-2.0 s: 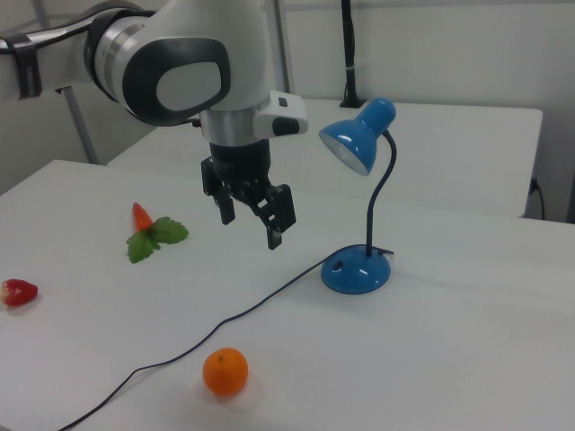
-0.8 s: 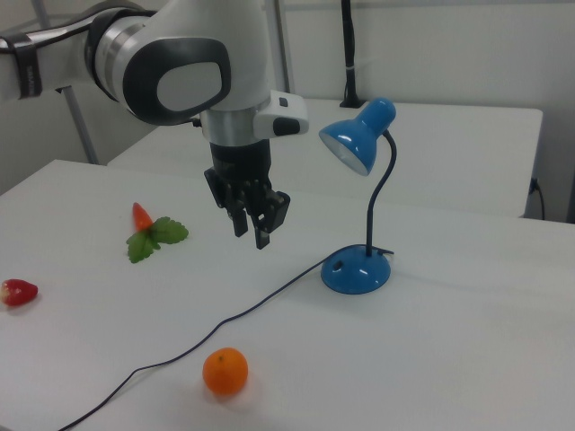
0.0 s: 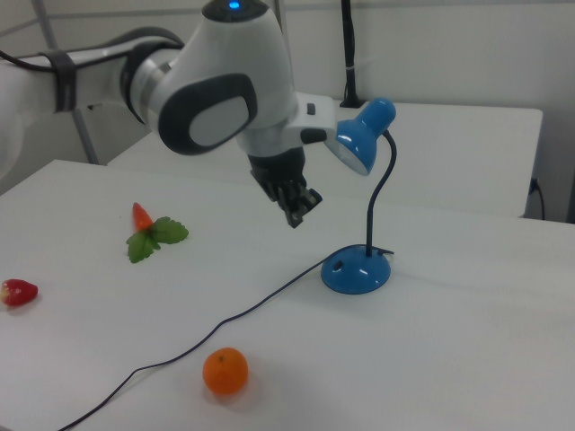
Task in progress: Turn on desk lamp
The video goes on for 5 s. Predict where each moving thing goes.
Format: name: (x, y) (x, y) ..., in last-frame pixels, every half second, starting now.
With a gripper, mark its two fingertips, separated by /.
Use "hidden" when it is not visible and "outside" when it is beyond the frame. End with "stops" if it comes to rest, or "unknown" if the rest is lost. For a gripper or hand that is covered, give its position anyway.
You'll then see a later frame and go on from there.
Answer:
gripper: (297, 223)/(296, 223) (311, 231)/(311, 231) (325, 247)/(324, 247) (338, 254)/(338, 254) (342, 254)/(340, 253) (338, 258)/(334, 255) (337, 261)/(333, 258) (339, 258)/(336, 256) (339, 258)/(336, 256) (341, 257)/(339, 256) (344, 254)/(342, 252)

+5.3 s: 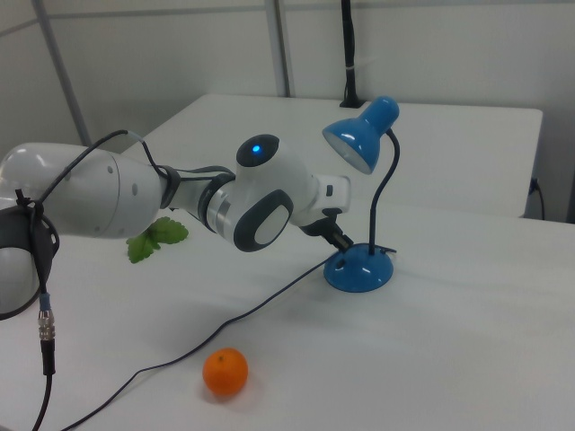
gripper: (346, 250)/(345, 248) (345, 253)/(344, 252) (344, 256)/(343, 255) (344, 256)/(343, 255) (344, 256)/(344, 255) (344, 256)/(344, 256) (346, 258)/(346, 257) (348, 258)/(348, 258) (348, 258)/(348, 258) (349, 259)/(348, 259) (337, 260)/(337, 260)

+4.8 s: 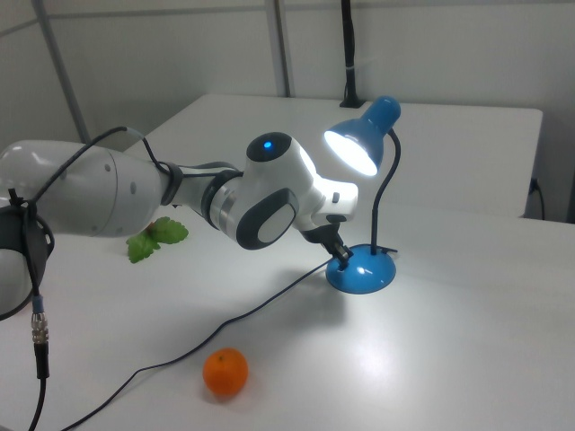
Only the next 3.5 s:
gripper: (344, 262)/(344, 262) (326, 258)/(326, 258) (293, 256)/(291, 254) (265, 248)/(243, 235) (247, 235)/(210, 218) (233, 225)/(195, 210) (215, 228)/(173, 210) (214, 231)/(173, 213)

